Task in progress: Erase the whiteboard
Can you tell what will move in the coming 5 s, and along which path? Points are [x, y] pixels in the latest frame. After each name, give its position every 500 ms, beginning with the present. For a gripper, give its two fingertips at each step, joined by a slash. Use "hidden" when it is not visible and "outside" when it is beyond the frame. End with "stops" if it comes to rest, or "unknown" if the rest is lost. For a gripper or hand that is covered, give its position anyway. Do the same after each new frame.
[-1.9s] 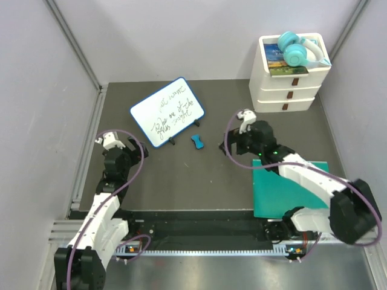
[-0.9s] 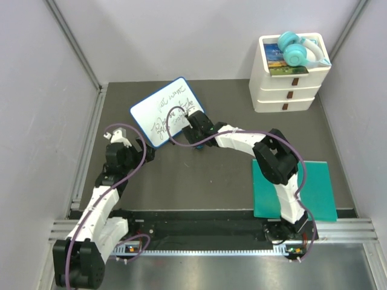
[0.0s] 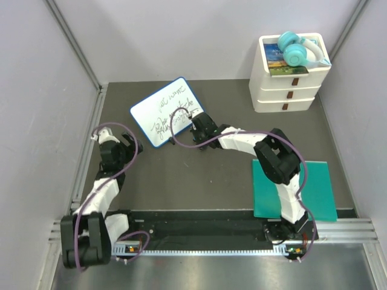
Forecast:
small blue eraser: hidden [191, 130] [187, 126] [184, 120] [180, 113] [173, 114] [150, 130] [166, 128] [178, 124] [155, 138] [161, 138]
robot's left gripper: [126, 151]/[140, 141] [131, 125]/[143, 117] [140, 112]/[146, 108] [146, 106]/[146, 106] [146, 111]/[146, 111] [146, 113]/[146, 113] stops
robot's right gripper: [200, 141]/[201, 141] [194, 131]/[194, 131] [189, 127]/[190, 126] [186, 123]/[186, 123] [182, 115]/[183, 115] [177, 112]/[178, 112] [151, 132]/[151, 131] [173, 126]/[174, 125] [178, 126]/[179, 125] [154, 140]/[155, 140] [161, 139]/[161, 138]

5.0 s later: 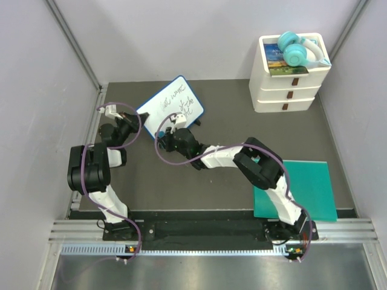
small blue eraser: [161, 138] [169, 129] [173, 130] [172, 133] [170, 135] [180, 118] [184, 117] [175, 126] [168, 129] [181, 103] [185, 106]
robot's right gripper: [161, 138]/[162, 138] [169, 129]/[170, 129] [171, 130]/[172, 130] [171, 134]/[171, 134] [169, 135]/[170, 136] [181, 115]/[182, 115] [184, 119]/[184, 120] [172, 132]/[173, 132] [168, 129]/[169, 129] [180, 103]/[181, 103] [185, 107]/[185, 108]

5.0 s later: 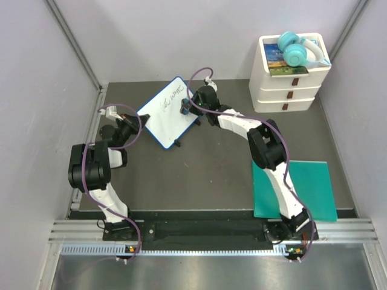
small blue eraser: [185, 106] [190, 115] [194, 116] [194, 116] [179, 112] [172, 102] [195, 106] [189, 98] [188, 96] [195, 97] [183, 98]
robot's right gripper: [185, 107]/[185, 108] [190, 116]/[190, 116] [195, 115]/[196, 115] [193, 116]/[193, 116] [178, 112]/[179, 112] [171, 103]/[171, 103] [196, 106]/[197, 106] [189, 98]/[189, 98] [177, 94]/[178, 94] [205, 97]/[205, 97] [189, 97]/[190, 97]

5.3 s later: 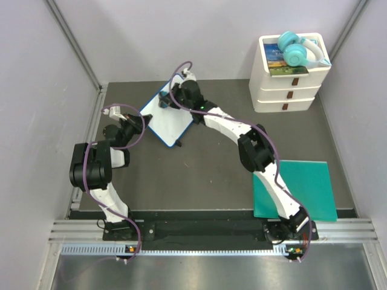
small blue eraser: [163, 99] [155, 103] [169, 105] [168, 112] [168, 127] [173, 139] [175, 136] [180, 118] [186, 98] [182, 88] [178, 82]
robot's right gripper: [162, 100]/[163, 100] [156, 104]/[157, 104] [175, 106]/[176, 106] [168, 112]/[169, 112] [165, 127]/[166, 127] [173, 140]/[174, 140] [174, 137]/[175, 137] [180, 118]/[181, 118] [191, 93]/[192, 93] [182, 88]/[182, 88] [175, 81]/[176, 81]

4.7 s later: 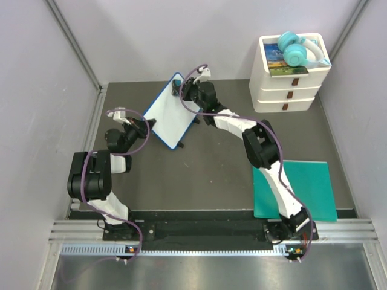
small blue eraser: [176, 86] [179, 79] [189, 79] [177, 75] [178, 74] [186, 76] [176, 77] [180, 82] [184, 85] [183, 80] [188, 89]
robot's right gripper: [176, 87]/[176, 87] [179, 80]/[180, 80] [188, 80]/[189, 80] [172, 78]/[172, 79] [181, 75]/[182, 75] [186, 77]/[187, 78] [171, 79]/[172, 79] [180, 84]/[181, 84] [184, 89]/[185, 89] [182, 80]/[182, 80] [181, 75]/[182, 75]

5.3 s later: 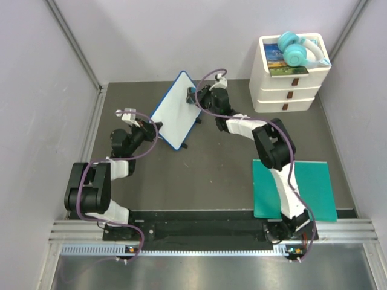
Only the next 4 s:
small blue eraser: [191, 95] [211, 118] [215, 149] [210, 149] [210, 149] [210, 149] [210, 148] [214, 148] [218, 149]
robot's left gripper: [161, 124]/[162, 124] [163, 124]/[163, 124] [163, 124]/[164, 124] [162, 126]/[163, 126] [162, 127]/[162, 127] [167, 147]/[169, 147] [162, 153]/[170, 153] [159, 162]/[171, 161] [159, 151]/[175, 149]
robot's right gripper: [191, 93]/[192, 94] [210, 119]/[211, 119] [213, 148]/[216, 148] [207, 146]/[214, 147] [207, 146]/[214, 147] [206, 146]/[213, 147] [207, 146]/[213, 147] [211, 146]/[219, 147] [223, 141]/[239, 140]

